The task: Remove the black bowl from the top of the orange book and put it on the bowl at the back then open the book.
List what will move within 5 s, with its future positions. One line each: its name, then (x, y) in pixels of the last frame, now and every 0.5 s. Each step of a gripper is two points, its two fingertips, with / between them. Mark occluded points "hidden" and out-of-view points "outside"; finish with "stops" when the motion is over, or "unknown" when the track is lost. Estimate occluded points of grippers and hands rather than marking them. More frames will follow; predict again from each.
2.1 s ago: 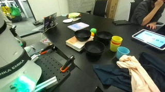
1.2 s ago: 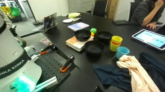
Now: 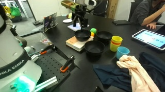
small black bowl: (83, 35) (83, 35) (83, 35) (83, 35) (83, 35) (83, 34) (85, 32) (91, 30) (96, 29) (100, 29) (103, 31)
gripper: (82, 31)/(75, 27) (89, 38)/(82, 34) (93, 39)/(87, 35) (92, 39)/(86, 36) (88, 39)/(86, 38) (87, 38)/(87, 37) (90, 35)/(89, 35) (97, 33)/(97, 33) (101, 34)/(100, 34) (106, 32)/(106, 31) (107, 34)/(107, 34)

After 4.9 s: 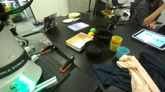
small black bowl: (103, 30) (103, 34) stops
large black bowl: (95, 48) (95, 48) (95, 48) (95, 48) (95, 48) (95, 48) (95, 48) (95, 48) (96, 48) (98, 48) (99, 49)
gripper: (107, 34)/(107, 34) (107, 36)/(105, 34) (107, 34)/(103, 30) (97, 27)/(92, 22) (85, 29)/(80, 23) (78, 36)/(73, 30) (77, 40)/(71, 35) (78, 44)/(72, 39) (83, 46)/(75, 41) (86, 47)/(78, 43) (86, 47)/(78, 43)

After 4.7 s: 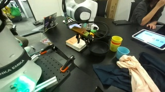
orange book: (79, 42) (79, 42) (79, 42) (79, 42) (79, 42) (79, 41) (79, 40) (78, 39) (77, 37) (76, 38) (76, 39)
gripper: (86, 48)/(79, 43) (84, 47)/(78, 43) (83, 47)/(77, 41) (82, 45)/(78, 39) (83, 44)/(79, 37) (82, 42)/(78, 35) (80, 36)/(74, 30) (77, 30)/(70, 25) (74, 26)/(67, 22) (69, 23)/(63, 18) (68, 25)/(63, 19)

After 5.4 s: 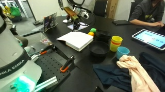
gripper: (73, 31)/(67, 25) (77, 40)/(71, 34) (80, 44)/(74, 39) (81, 47)/(76, 41) (83, 48)/(78, 42) (82, 49)/(77, 42) (82, 47)/(78, 40) (81, 47)/(78, 40) (80, 44)/(77, 37) (78, 43)/(76, 36) (77, 40)/(75, 32)

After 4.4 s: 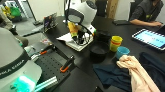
orange book: (77, 41) (77, 40) (77, 40) (77, 40) (77, 40) (77, 39) (77, 38) (76, 38) (76, 37) stops
gripper: (79, 44)/(76, 36) (78, 40)/(75, 33) (78, 36)/(74, 29) (78, 36)/(72, 30) (80, 35)/(74, 31) (78, 37)/(76, 35) (77, 34)/(76, 33) (75, 31)/(72, 28) (71, 28)/(69, 26) (70, 28)/(64, 23) (68, 28)/(61, 22)

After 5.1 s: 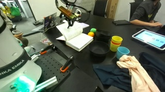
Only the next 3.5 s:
gripper: (68, 28)/(61, 23) (71, 32)/(63, 29) (70, 32)/(63, 29) (67, 30)/(60, 26) (66, 29)/(59, 25) (71, 27)/(64, 23) (76, 25)/(68, 22) (75, 23)/(67, 20)

